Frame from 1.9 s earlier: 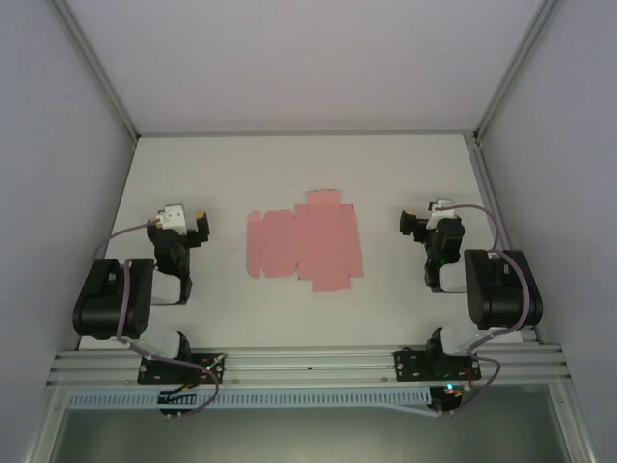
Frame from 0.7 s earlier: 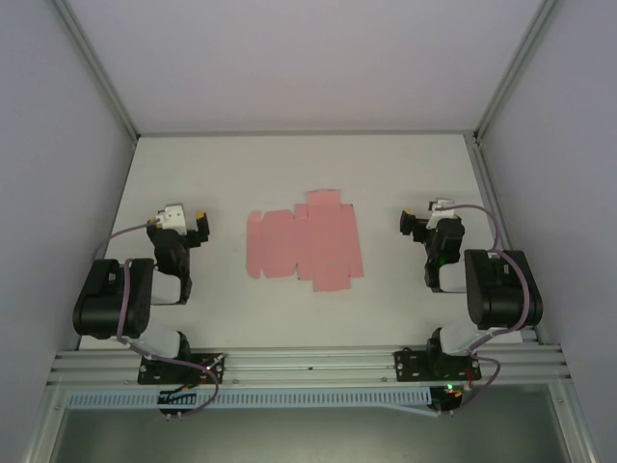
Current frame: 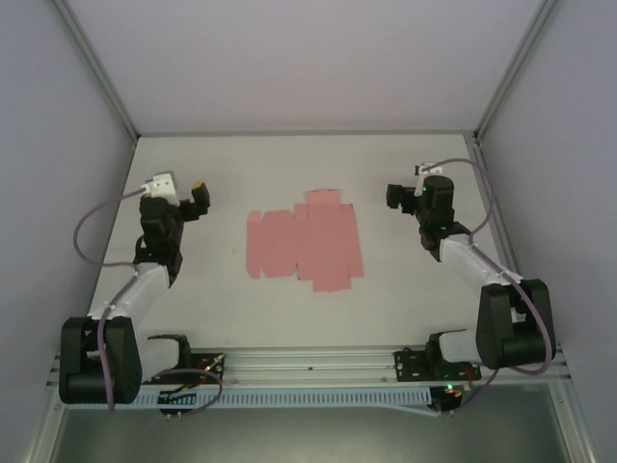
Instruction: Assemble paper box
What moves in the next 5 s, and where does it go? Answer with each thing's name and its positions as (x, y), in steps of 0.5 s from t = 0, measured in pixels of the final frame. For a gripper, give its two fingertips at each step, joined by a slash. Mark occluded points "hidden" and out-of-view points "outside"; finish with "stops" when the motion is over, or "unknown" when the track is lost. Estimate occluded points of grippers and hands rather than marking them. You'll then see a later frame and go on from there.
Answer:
pink paper box blank: (307, 241) (307, 241) (307, 240) (307, 240) (310, 235) (319, 229) (329, 225) (336, 223) (340, 225) (348, 226) (351, 228)
robot's left gripper: (162, 189)/(197, 181) (223, 215)/(252, 209) (237, 230)/(263, 223) (246, 245)/(270, 237) (251, 244)/(273, 235) (280, 236)/(293, 231) (307, 215)/(324, 216) (302, 226)/(326, 226) (318, 229)/(335, 229) (328, 222)/(341, 221) (332, 222)/(339, 222)
robot's right gripper: (392, 187)/(426, 187) (350, 219)/(370, 220) (346, 239)/(354, 240) (349, 240)/(354, 241) (348, 240)/(353, 240) (348, 239)/(352, 240) (349, 240)/(352, 240) (348, 239)/(351, 239) (346, 240)/(349, 241) (339, 242)/(341, 243) (344, 246)/(347, 247)

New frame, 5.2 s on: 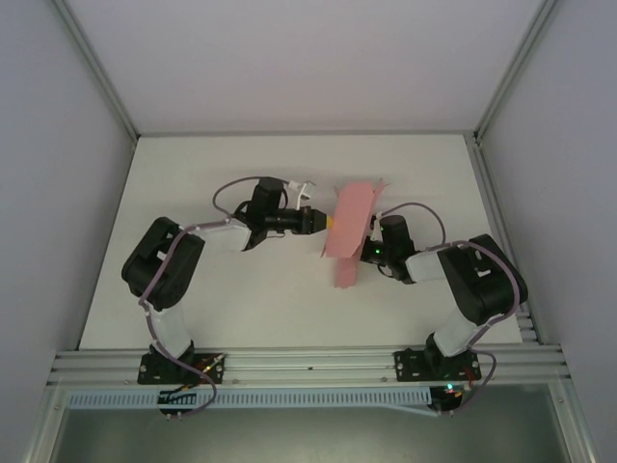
pink paper box blank: (352, 229) (339, 226) (324, 229) (308, 236) (298, 240) (297, 242) (301, 242) (314, 241) stops
robot's left gripper: (334, 222)/(335, 222) (332, 223)/(336, 222) (263, 232)/(292, 230) (229, 242)/(259, 235) (236, 194)/(261, 196) (257, 204)/(267, 209) (256, 213)/(256, 213) (276, 200)/(276, 200) (282, 208)/(282, 208) stops
robot's right gripper: (344, 247)/(348, 247) (345, 246)/(348, 247) (345, 246)/(349, 247) (345, 246)/(349, 247) (344, 246)/(347, 246) (343, 245)/(346, 246) (343, 245)/(347, 245) (356, 236)/(372, 239) (356, 225)/(368, 226) (351, 233)/(359, 235) (356, 232)/(356, 232)

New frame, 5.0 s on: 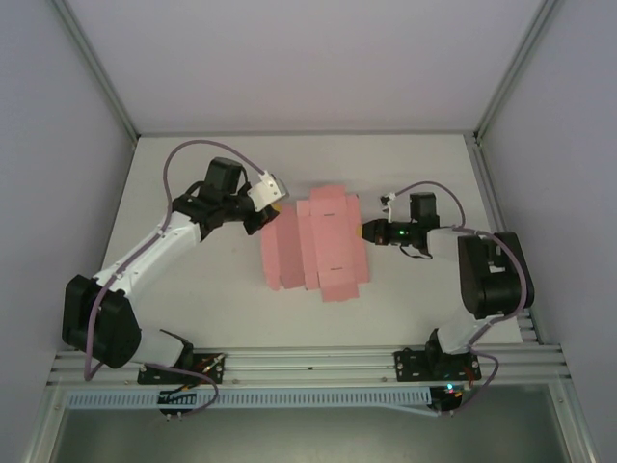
pink paper box blank: (317, 243) (315, 251) (322, 258) (325, 259) (328, 258) (329, 256) (329, 254) (328, 253) (327, 255) stops
robot's left gripper: (280, 207)/(280, 208) (257, 185)/(283, 211) (258, 178)/(287, 192) (279, 154)/(307, 164) (306, 179)/(328, 195) (312, 185)/(336, 206) (313, 187)/(333, 211) (330, 203)/(345, 221) (320, 193)/(335, 208) (326, 207)/(327, 210) (333, 201)/(333, 201)
robot's right gripper: (356, 232)/(356, 232) (355, 229)/(355, 229) (350, 224)/(350, 224) (345, 225)/(345, 224) (348, 222)/(348, 222) (352, 225)/(352, 224) (350, 221)/(350, 221) (350, 225)/(350, 225) stops

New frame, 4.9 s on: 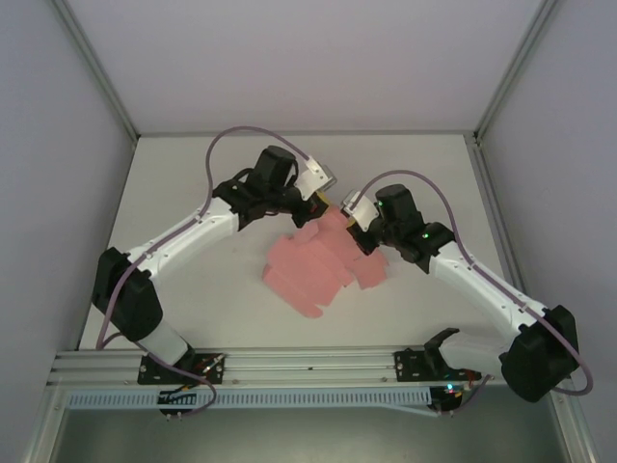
pink paper box blank: (324, 259) (316, 247) (315, 247) (317, 246) (317, 247) (317, 248) (318, 247) (326, 253) (335, 260) (331, 264) (327, 264)
robot's left gripper: (330, 204)/(330, 204) (340, 199)/(340, 199) (344, 213)/(351, 219) (273, 199)/(300, 211) (262, 204)/(274, 211) (293, 209)/(300, 218) (303, 214)/(303, 214) (317, 229)/(317, 229) (324, 238)/(330, 248) (276, 197)/(304, 221) (297, 200)/(312, 217)

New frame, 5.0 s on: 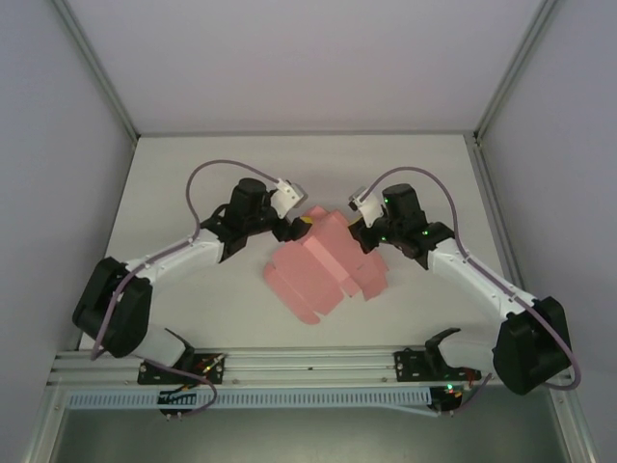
pink paper box blank: (327, 264) (326, 261) (325, 259) (327, 265) (326, 272) (322, 277) (322, 278) (326, 279) stops
robot's left gripper: (297, 199)/(312, 217) (302, 210)/(302, 210) (299, 208)/(299, 208) (269, 202)/(295, 224) (234, 202)/(264, 208) (236, 206)/(264, 207) (253, 224)/(276, 228) (284, 235)/(297, 243) (266, 234)/(288, 243) (284, 245)/(296, 254) (298, 246)/(308, 254)
robot's right gripper: (347, 227)/(347, 227) (347, 237)/(351, 232) (357, 235)/(357, 235) (352, 235)/(352, 235) (340, 234)/(340, 234) (329, 242)/(329, 241) (329, 245)/(329, 244) (333, 245)/(333, 245) (336, 244)/(336, 244) stops

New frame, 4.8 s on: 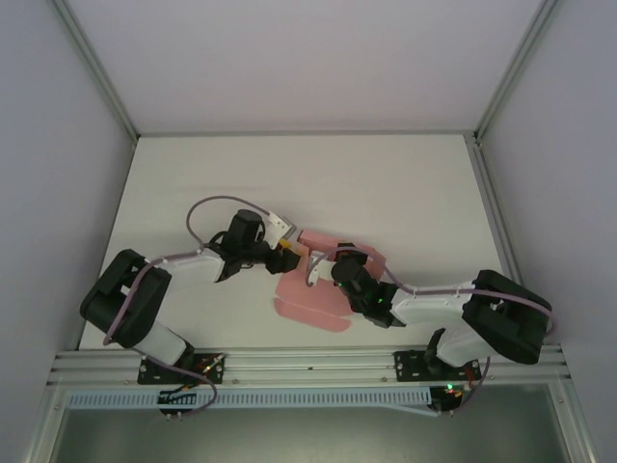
pink paper box blank: (328, 280) (327, 280) (324, 280) (321, 280) (319, 280) (318, 280) (317, 281) (313, 282) (308, 281) (305, 268) (304, 259)
robot's left gripper: (293, 247)/(303, 255) (302, 243)/(307, 247) (298, 237)/(299, 237) (293, 238)/(300, 242) (296, 241)/(297, 241) (298, 241)/(300, 242) (299, 244)/(301, 245) (294, 242)/(298, 244) (295, 247)/(296, 247) (279, 215)/(280, 215) (277, 222)/(278, 222)
robot's right gripper: (337, 246)/(337, 246) (337, 247)/(337, 246) (335, 245)/(336, 245) (333, 246)/(333, 246) (325, 263)/(331, 246) (327, 209)/(355, 193) (312, 237)/(332, 227) (305, 238)/(324, 230) (307, 242)/(331, 232) (349, 227)/(385, 225) (338, 233)/(371, 232)

